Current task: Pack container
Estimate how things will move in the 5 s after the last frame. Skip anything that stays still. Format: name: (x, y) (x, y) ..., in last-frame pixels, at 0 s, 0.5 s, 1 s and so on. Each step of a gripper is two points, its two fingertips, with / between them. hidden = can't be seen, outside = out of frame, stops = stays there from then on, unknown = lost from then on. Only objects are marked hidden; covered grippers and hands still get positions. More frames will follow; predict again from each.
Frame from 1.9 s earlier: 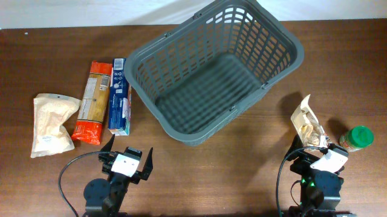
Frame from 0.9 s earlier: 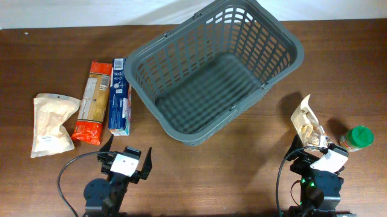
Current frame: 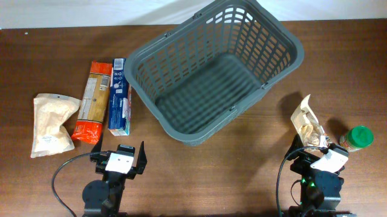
robot's left gripper: (107, 136)/(140, 143) (90, 130)/(129, 134) (68, 88)/(114, 94) (67, 78)/(116, 88) (105, 69)/(139, 82) (183, 102)/(183, 102) (196, 111)/(196, 111) (213, 129)/(213, 129) (214, 132)/(214, 132) (213, 133)/(213, 133) (213, 156)/(213, 156)
robot's right gripper: (298, 136)/(326, 148) (303, 130)/(334, 140) (307, 137)/(342, 143) (303, 121)/(339, 123) (299, 60)/(331, 64) (304, 58)/(304, 58) (297, 56)/(297, 56) (282, 49)/(282, 49) (277, 52)/(278, 52) (279, 55)/(279, 55) (280, 57)/(280, 57)

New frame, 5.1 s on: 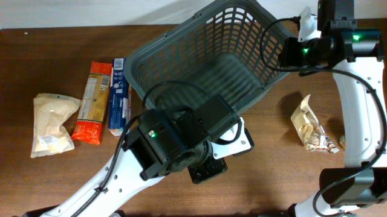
grey plastic basket: (214, 71) (214, 71) (215, 65) (217, 57) (221, 54) (223, 54) (223, 54) (219, 54) (207, 54) (203, 54) (203, 54)
robot's left gripper: (215, 160)/(215, 160) (209, 164)/(209, 164) (203, 146)/(203, 146) (187, 110)/(187, 110) (171, 101)/(171, 101) (138, 77)/(143, 79) (87, 76)/(93, 76) (79, 86)/(86, 86) (80, 85)/(87, 85) (58, 89)/(65, 88) (88, 92)/(112, 92)
robot's right gripper: (280, 57)/(280, 57) (280, 60)/(280, 60) (279, 66)/(279, 66) (274, 68)/(274, 68) (267, 73)/(267, 73) (300, 32)/(300, 32) (316, 38)/(316, 38) (299, 39)/(299, 39) (282, 39)/(282, 39) (336, 49)/(336, 49) outside

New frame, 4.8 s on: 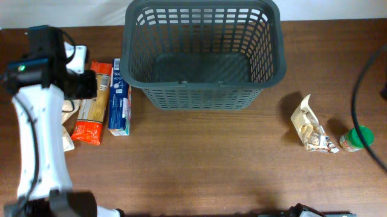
blue tissue multipack: (120, 97) (120, 97) (120, 97) (118, 96) (107, 58) (117, 26) (197, 26) (211, 32) (201, 54) (201, 58) (201, 58)
robot's left gripper: (85, 90)/(92, 90) (96, 95)/(122, 95) (107, 105)/(130, 105) (119, 105)/(120, 105) (101, 62)/(103, 62) (115, 19)/(117, 20) (194, 31)/(195, 33) (195, 34)/(195, 36) (189, 36)/(194, 62) (139, 1)/(170, 34) (30, 48)/(73, 50)
robot's right gripper: outside outside outside (382, 62)/outside (362, 66)/outside (356, 69)/(385, 90) stops

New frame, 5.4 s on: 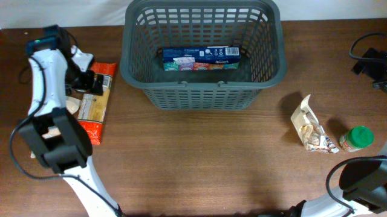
orange spaghetti packet: (94, 102) (94, 102) (88, 92) (69, 55) hidden hidden (201, 77) stops
robot's left gripper: (74, 91)/(102, 94) (88, 102)/(113, 105) (96, 103)/(96, 103) (58, 36)/(59, 36) outside/(149, 1) (205, 60)/(205, 61) (196, 56)/(200, 80) outside/(148, 15) (13, 72)/(52, 68) (32, 121)/(62, 114) (40, 132)/(68, 125)

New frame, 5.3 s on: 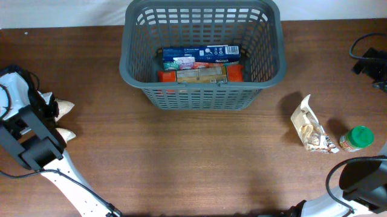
plain beige pouch: (51, 121) (49, 79) (97, 18) (183, 21) (204, 51) (226, 81) stops
robot's left gripper: (55, 131)/(57, 130) (43, 93)/(43, 93) outside (203, 12)/(203, 12) (221, 59)/(221, 59) (219, 47)/(228, 74) outside/(179, 11) (16, 38)/(57, 32) (10, 51)/(49, 42) stops
robot's right gripper: (356, 69)/(385, 90) (356, 69)/(385, 90) (356, 69)/(385, 90) (356, 69)/(385, 90) (356, 69)/(385, 90) (356, 69)/(385, 90) (356, 69)/(385, 90) (356, 69)/(385, 90) (356, 69)/(386, 89) (358, 78)/outside (359, 107)/(385, 129)

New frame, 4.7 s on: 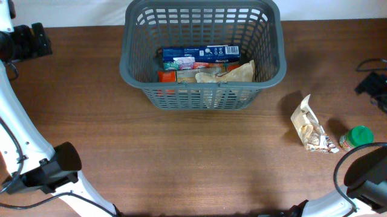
jar with green lid: (357, 139) (357, 139) (359, 143) (359, 141) (358, 141) (357, 143) (357, 143) (357, 138) (356, 66) (291, 29) (226, 36)
robot's right gripper: (361, 94)/outside (350, 115)/(374, 136) (351, 129)/(371, 152) (350, 126)/(369, 149) (347, 128)/(365, 152) (348, 130)/(366, 154) (344, 135)/(361, 157) (343, 136)/(357, 154) (352, 59)/(365, 76) (246, 27)/(271, 24) (214, 54)/(240, 52)

